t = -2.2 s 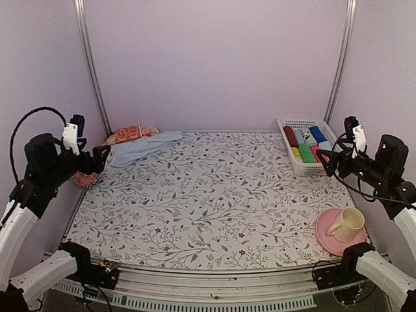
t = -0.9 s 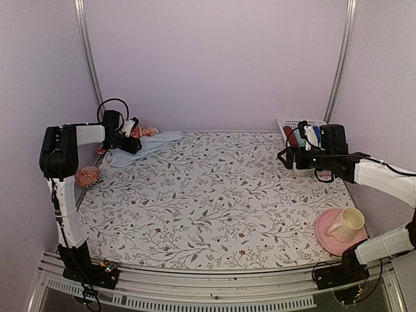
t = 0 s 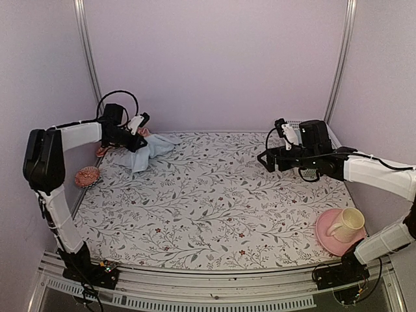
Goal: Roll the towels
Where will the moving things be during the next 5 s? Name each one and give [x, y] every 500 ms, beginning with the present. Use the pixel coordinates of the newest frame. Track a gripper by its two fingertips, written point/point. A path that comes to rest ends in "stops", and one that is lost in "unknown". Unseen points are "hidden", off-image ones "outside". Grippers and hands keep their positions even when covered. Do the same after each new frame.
light blue towel: [146, 151] [195, 202] [196, 203] [196, 203] [196, 203] [196, 202] [198, 197] [208, 194] [220, 198] stops
robot's left gripper: [146, 144]/[146, 144] [185, 164]/[189, 176] [149, 168]/[158, 183] [124, 169]/[137, 182] [119, 168]/[134, 181] [119, 166]/[133, 178] [121, 167]/[135, 181] [145, 166]/[155, 185] [158, 170]/[167, 190] [147, 184]/[151, 207] [145, 185]/[148, 205]
robot's right gripper: [257, 158]/[277, 153] [244, 160]/[265, 153] [197, 202]/[215, 181] [164, 243]/[176, 221] [170, 247]/[180, 232] [176, 236]/[177, 235] [190, 197]/[190, 197] [252, 155]/[253, 155] [294, 155]/[294, 155] [298, 154]/[299, 154] [295, 156]/[295, 156]

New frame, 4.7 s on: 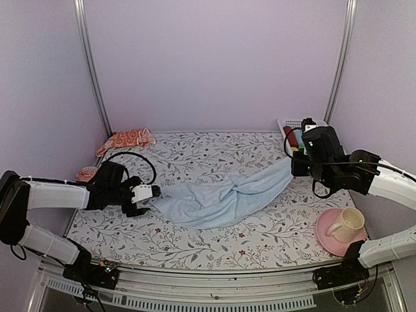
light blue towel: [223, 198] [223, 199] [223, 199] [222, 198] [217, 193] [198, 192] [187, 195] [184, 197] stops
robot's left gripper: [146, 186]/[149, 209] [146, 187]/[149, 206] [150, 192]/[152, 207] [154, 201]/[154, 201] [130, 154]/[130, 154] [103, 140]/[103, 140] [109, 160]/[109, 160] [107, 164]/[107, 164] [110, 165]/[110, 165] [114, 170]/[114, 170] [115, 170]/[115, 170]
robot's right gripper: [297, 155]/[297, 155] [294, 157]/[295, 157] [293, 157]/[294, 157] [293, 157]/[294, 157] [294, 156]/[295, 156] [287, 137]/[288, 137] [267, 149]/[268, 149] [250, 184]/[261, 180] [251, 190]/[261, 170] [233, 205]/[229, 185] [241, 208]/[238, 193]

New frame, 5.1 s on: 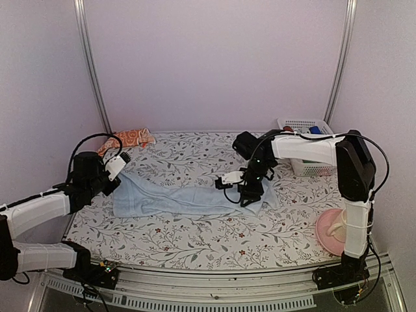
light blue towel: [185, 198] [185, 198] [185, 198] [185, 198] [185, 198] [185, 198] [184, 197] [183, 197] [184, 198] [186, 196] [196, 189]
robot's left gripper: [115, 170]/[115, 170] [115, 171]/[115, 171] [115, 171]/[115, 171] [115, 172]/[115, 172] [116, 173]/[116, 173] [116, 173]/[116, 173] [104, 166]/[104, 166] [107, 168]/[107, 168] [108, 170]/[108, 170] [109, 173]/[109, 173] [109, 157]/[109, 157]
robot's right gripper: [242, 206]/[240, 192] [242, 202]/[242, 201] [257, 200]/[257, 200] [250, 204]/[248, 192] [243, 208]/[240, 196] [243, 202]/[243, 202] [260, 169]/[260, 168] [274, 202]/[276, 201] [273, 203]/[278, 198] [274, 200]/[275, 199] [277, 144]/[277, 143]

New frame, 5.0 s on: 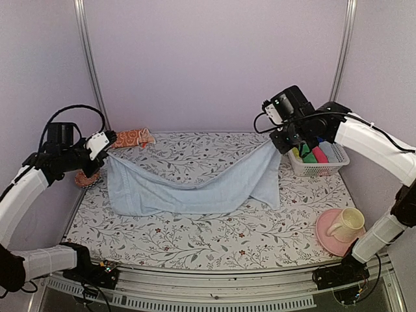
light blue towel: [196, 189] [210, 193] [212, 198] [211, 199] [211, 198] [213, 198] [213, 198] [213, 198] [207, 193] [193, 180] [193, 165]
robot's left gripper: [107, 155]/[107, 155] [107, 184]/[107, 184] [120, 200]/[121, 204] [115, 194]/[119, 203] [114, 184]/[121, 195] [123, 190]/[128, 202] [122, 192]/[124, 199] [120, 194]/[121, 199] [120, 195]/[120, 196] [96, 144]/[97, 144] [58, 112]/[59, 112]
robot's right gripper: [280, 137]/[281, 137] [302, 139]/[303, 138] [288, 164]/[288, 164] [285, 162]/[285, 162] [283, 159]/[284, 159] [285, 160]/[285, 160] [283, 161]/[284, 161] [283, 161]/[283, 161] [282, 162]/[282, 162] [289, 139]/[290, 138] [316, 117]/[316, 116]

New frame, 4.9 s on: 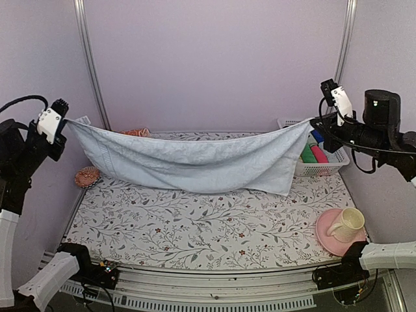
light blue towel: [194, 159] [192, 191] [196, 178] [197, 174] [197, 178] [197, 182] [197, 185] [197, 187] stops
robot's left gripper: [66, 119]/[66, 120] [92, 145]/[92, 146] [108, 160]/[108, 161] [106, 151]/[107, 152] [105, 153]/[106, 153] [105, 164]/[105, 164] [103, 169]/[104, 170] [107, 184]/[107, 184] [108, 194]/[108, 194] [108, 197]/[108, 198] [109, 203]/[109, 203]
robot's right gripper: [311, 121]/[312, 121] [283, 133]/[283, 133] [272, 128]/[273, 128] [270, 129]/[270, 129] [276, 142]/[277, 142] [281, 146]/[281, 146] [282, 150]/[283, 150] [283, 157]/[283, 157] [285, 171]/[286, 171] [286, 174]/[286, 173] [286, 179]/[287, 178]

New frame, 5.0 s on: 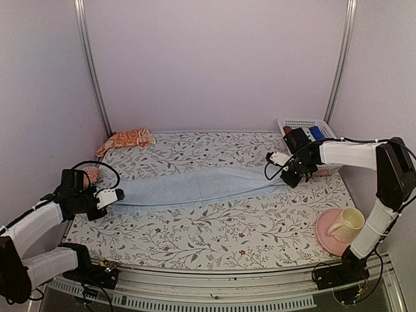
robot's left gripper: [109, 202]/[109, 203] [109, 204]/[109, 205] [107, 200]/[107, 201] [106, 202]/[106, 202] [106, 205]/[107, 209] [100, 191]/[107, 215] [104, 170]/[117, 190] [107, 177]/[120, 197] [104, 176]/[116, 196] [107, 164]/[120, 184] [125, 151]/[139, 170]
robot's right gripper: [286, 178]/[286, 178] [286, 179]/[286, 179] [288, 174]/[288, 174] [288, 178]/[288, 177] [287, 182]/[289, 178] [283, 183]/[291, 170] [273, 155]/[284, 144] [271, 170]/[281, 159] [272, 166]/[281, 155] [264, 159]/[274, 148] [209, 165]/[219, 154]

